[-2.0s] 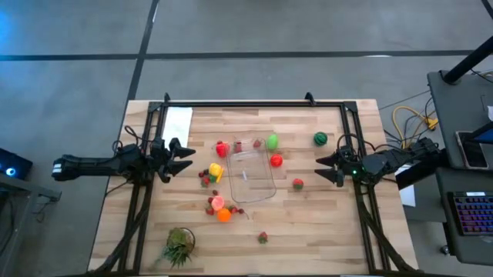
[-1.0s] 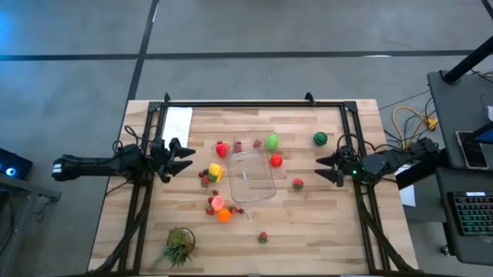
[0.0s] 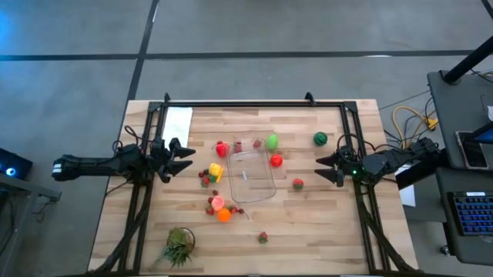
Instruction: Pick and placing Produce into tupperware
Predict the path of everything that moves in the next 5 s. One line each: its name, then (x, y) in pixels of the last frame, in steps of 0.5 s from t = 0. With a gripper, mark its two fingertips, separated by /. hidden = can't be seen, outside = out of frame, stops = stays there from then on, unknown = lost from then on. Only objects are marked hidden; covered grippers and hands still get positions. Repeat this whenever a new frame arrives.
robot's right gripper: (315, 170)/(316, 161) (315, 170)/(316, 161) (315, 170)/(316, 161) (315, 170)/(316, 161) (315, 170)/(316, 161) (315, 170)/(316, 161) (315, 170)/(316, 161) (315, 170)/(316, 161) (315, 170)/(316, 161) (315, 170)/(316, 161) (325, 135)/(332, 132)

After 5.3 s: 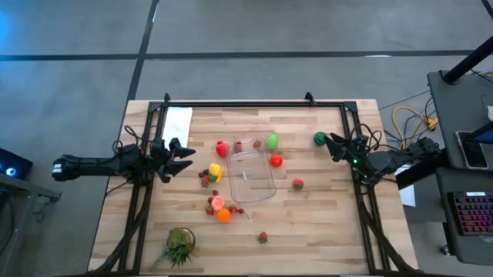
robot's left gripper: (196, 153)/(193, 162) (195, 151)/(193, 160) (187, 135)/(185, 142) (187, 134)/(185, 142) (187, 135)/(185, 142) (188, 135)/(186, 142) (189, 136)/(187, 143) stops
robot's right gripper: (324, 136)/(330, 133) (329, 131)/(328, 125) (307, 136)/(317, 132) (307, 132)/(323, 131) (302, 125)/(319, 123) (301, 126)/(318, 122) (313, 137)/(330, 133) (315, 134)/(331, 128) (313, 135)/(329, 131) (314, 139)/(330, 135) (311, 141)/(326, 136)

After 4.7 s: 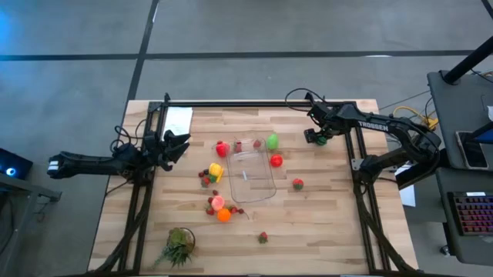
toy watermelon: (320, 138) (320, 139) hidden hidden hidden hidden (246, 164) (249, 160) (252, 155) (252, 157) (252, 159)
robot's left gripper: (191, 137)/(190, 144) (191, 137)/(190, 144) (191, 137)/(190, 144) (191, 137)/(190, 144) (191, 137)/(191, 144) (193, 138)/(193, 145) (189, 132)/(190, 137) (172, 110)/(172, 117) (199, 131)/(205, 140) (209, 149)/(215, 157) (211, 161)/(214, 171)
robot's right gripper: (313, 138)/(328, 134) (312, 142)/(326, 137) (313, 142)/(325, 138) (305, 141)/(316, 138) (269, 141)/(279, 135) (247, 154)/(258, 146) (246, 133)/(259, 123) (253, 130)/(266, 119) (258, 118)/(271, 108) (260, 116)/(272, 106) (265, 120)/(276, 108)

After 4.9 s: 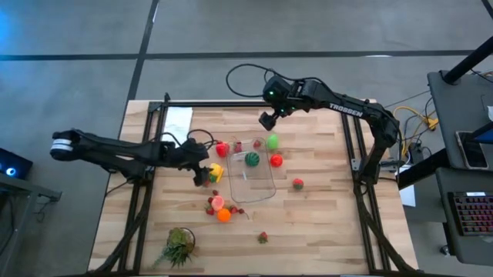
toy pineapple: (214, 172) (213, 173) (209, 175) (204, 176) (201, 176) stops
toy strawberry: (205, 182) (204, 182) (202, 183) (197, 184) (195, 185) (191, 186) stops
robot's left gripper: (211, 159)/(214, 169) (216, 163)/(220, 173) (214, 169)/(218, 178) (210, 165)/(215, 174) (207, 163)/(208, 174) (211, 145)/(213, 157) (214, 132)/(219, 144) (201, 138)/(211, 150) (194, 164)/(206, 167) (194, 171)/(206, 175) (197, 173)/(209, 176)
robot's right gripper: (264, 120)/(275, 107) (268, 118)/(278, 104) (268, 113)/(278, 100) (265, 110)/(276, 97) (265, 109)/(276, 97) (265, 110)/(277, 98) (266, 110)/(278, 98) (266, 111)/(278, 99) (266, 111)/(278, 98) (267, 112)/(278, 99) (268, 114)/(279, 102)

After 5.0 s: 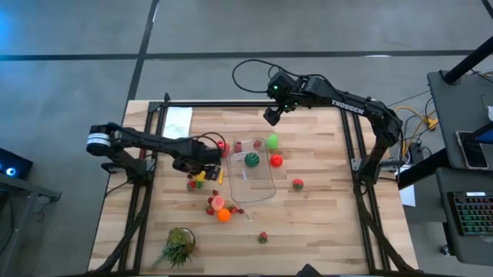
toy pineapple: (200, 178) (200, 178) (201, 174) (212, 156) (230, 138) (241, 149) (238, 159) (243, 178) (237, 180) stops
robot's left gripper: (197, 173)/(209, 176) (197, 175)/(209, 179) (199, 175)/(207, 178) (210, 143)/(218, 148) (236, 131)/(240, 140) (244, 149)/(247, 156) (240, 159)/(245, 164) (238, 150)/(245, 159) (234, 138)/(235, 154) (229, 122)/(231, 140) (207, 113)/(210, 132)
robot's right gripper: (268, 114)/(279, 102) (268, 114)/(279, 102) (267, 113)/(278, 101) (268, 108)/(280, 96) (279, 97)/(293, 85) (287, 102)/(300, 90) (290, 108)/(304, 96) (292, 114)/(306, 102) (294, 149)/(309, 141) (292, 179)/(309, 175) (290, 183)/(307, 181)

